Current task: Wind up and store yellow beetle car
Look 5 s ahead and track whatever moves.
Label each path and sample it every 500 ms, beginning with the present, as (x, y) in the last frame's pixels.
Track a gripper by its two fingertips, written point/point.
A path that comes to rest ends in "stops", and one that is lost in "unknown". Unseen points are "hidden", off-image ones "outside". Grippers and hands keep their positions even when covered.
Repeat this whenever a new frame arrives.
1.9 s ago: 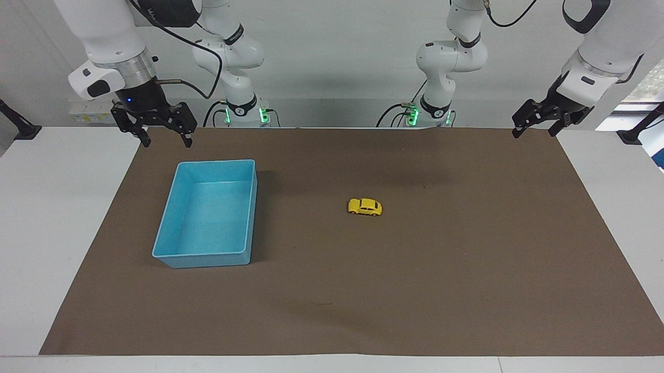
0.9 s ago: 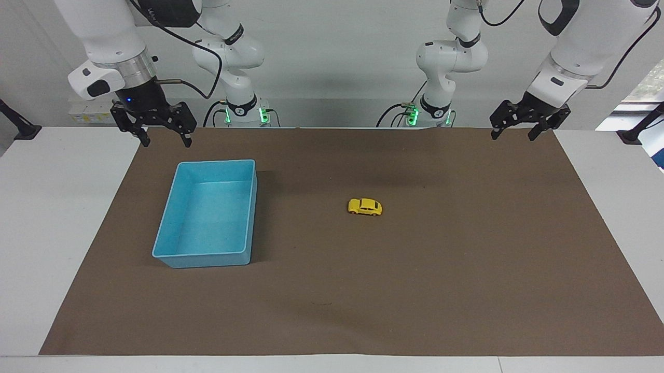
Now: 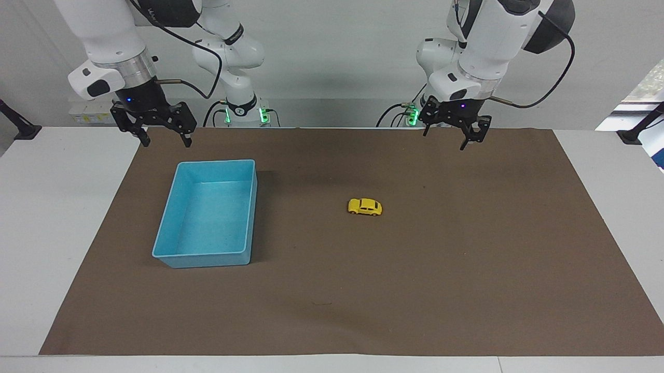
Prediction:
yellow beetle toy car: (365, 207) (365, 207) (365, 207) (365, 207) (365, 207) (365, 207) (366, 207) (369, 208) (377, 209) (396, 212) (414, 214)
robot's left gripper: (420, 138)/(448, 157) (421, 140)/(440, 164) (402, 157)/(415, 181) (374, 180)/(381, 203) (370, 190)/(376, 213) (362, 192)/(366, 213) (365, 202)/(367, 212) (366, 202)/(368, 212) (381, 204)/(383, 214) (401, 207)/(403, 218) (416, 209)/(420, 220)

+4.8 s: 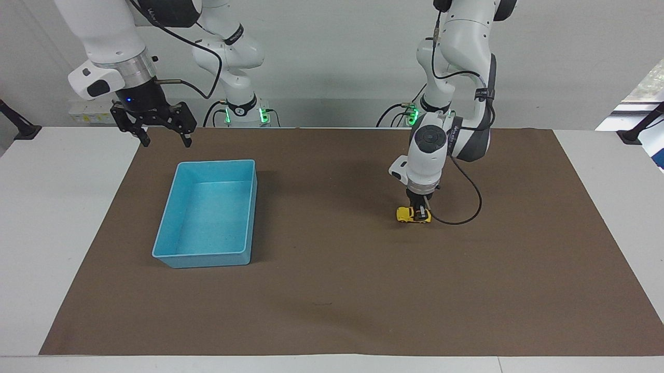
yellow beetle toy car: (413, 214) (417, 214) (417, 214) (371, 213) (301, 213) (275, 213) stops
robot's left gripper: (413, 209)/(416, 220) (417, 209)/(421, 220) (417, 209)/(421, 220) (419, 200)/(427, 224) (422, 199)/(433, 223) (450, 201)/(474, 222) (486, 196)/(523, 206) (515, 183)/(548, 182) (516, 154)/(552, 153) (516, 151)/(552, 150) (518, 148)/(553, 147)
robot's right gripper: (148, 143)/(187, 144) (148, 143)/(187, 144) (148, 143)/(187, 144) (148, 143)/(187, 144) (148, 143)/(187, 144) (152, 143)/(191, 144) (154, 144)/(195, 135) (182, 148)/(211, 125) (215, 165)/(234, 140) (235, 181)/(249, 156) (249, 189)/(259, 164)

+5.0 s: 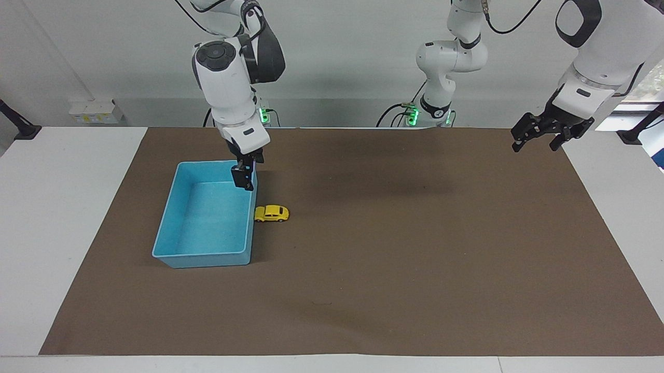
yellow beetle toy car: (272, 213) (272, 213) (272, 213) (272, 213) (272, 213) (272, 214) (272, 215) (274, 216) (281, 217) (278, 210) (247, 198)
robot's right gripper: (249, 189)/(259, 164) (257, 196)/(266, 171) (261, 207)/(268, 183) (266, 214)/(272, 191) (270, 222)/(275, 200) (270, 221)/(275, 203) (271, 218)/(274, 208) (273, 220)/(275, 210) (282, 219)/(285, 209) (279, 208)/(282, 197) (242, 199)/(245, 187)

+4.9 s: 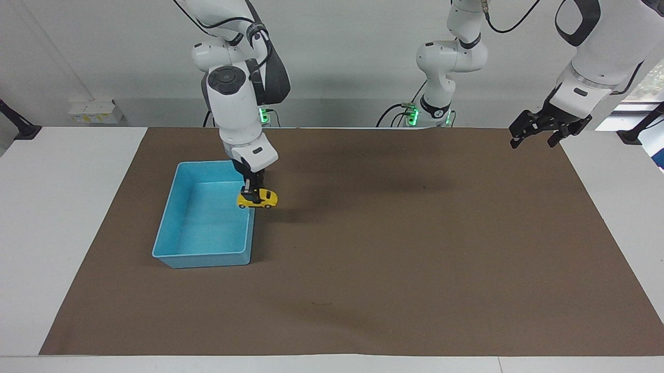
yellow beetle toy car: (256, 199) (212, 193) (208, 194) (211, 201) (214, 205) (216, 208) (221, 211) stops
robot's right gripper: (252, 201)/(255, 189) (213, 197)/(215, 185) (207, 198)/(209, 186) (210, 204)/(212, 193) (213, 207)/(215, 197) (215, 211)/(217, 201) (214, 216)/(219, 195) (203, 207)/(216, 182) (185, 182)/(210, 159) (169, 164)/(206, 153) (164, 151)/(202, 151)

